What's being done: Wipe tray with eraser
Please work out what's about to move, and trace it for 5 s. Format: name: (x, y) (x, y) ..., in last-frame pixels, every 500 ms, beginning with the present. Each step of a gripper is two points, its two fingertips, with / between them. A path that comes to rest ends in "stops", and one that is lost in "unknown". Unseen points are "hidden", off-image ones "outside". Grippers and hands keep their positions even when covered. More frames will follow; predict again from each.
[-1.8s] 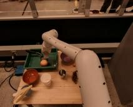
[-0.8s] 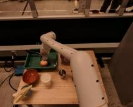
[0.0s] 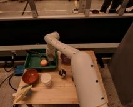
gray eraser: (51, 62) (50, 62) (48, 62) (47, 62) (51, 61) (53, 62) (52, 63) (48, 62) (48, 61) (50, 61) (52, 62)
apple: (44, 63) (43, 63) (41, 63) stops
black-handled utensil: (36, 54) (36, 54) (36, 54) (36, 53) (39, 53) (42, 54) stops
robot's right gripper: (49, 58)/(48, 58) (48, 60)/(47, 60) (45, 60)/(44, 60) (45, 59)/(44, 59) (50, 59)/(49, 59) (53, 59)/(52, 59) (51, 60)/(50, 60) (47, 60)/(46, 60) (45, 58)/(44, 58) (50, 58)/(49, 58) (52, 59)/(52, 59)

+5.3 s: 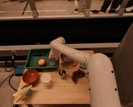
gray eraser: (53, 63) (50, 63) (48, 63) (50, 62) (52, 62) (52, 63) (50, 64) (45, 63) (46, 63) (49, 63) (51, 63)
robot's right gripper: (52, 61)/(51, 61) (50, 63)/(49, 63) (47, 60)/(46, 60) (48, 58)/(47, 58) (51, 59)/(50, 59) (52, 62)/(51, 61) (48, 62)/(47, 62) (43, 61)/(42, 61) (44, 59)/(43, 60) (47, 59)/(46, 59) (49, 60)/(48, 60)

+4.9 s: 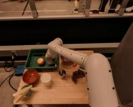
gray eraser: (51, 63) (52, 63) (51, 64) (47, 64) (46, 64) (48, 62) (51, 63) (53, 63) (52, 64) (48, 64) (46, 63)
robot's right gripper: (49, 60)/(48, 60) (50, 61)/(49, 61) (49, 63)/(48, 63) (46, 63)/(45, 63) (43, 62)/(42, 62) (46, 60)/(45, 60) (49, 60)/(49, 60) (53, 60)/(52, 60) (51, 63)/(50, 63) (46, 63)/(45, 63) (44, 60)/(43, 60)

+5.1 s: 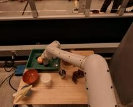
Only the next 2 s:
gray eraser: (46, 63) (49, 63) (51, 64) (52, 64) (48, 65)
robot's right gripper: (44, 60)/(43, 60) (48, 59)/(47, 60) (53, 61)/(52, 61) (51, 62)/(50, 62) (47, 63)/(46, 63)

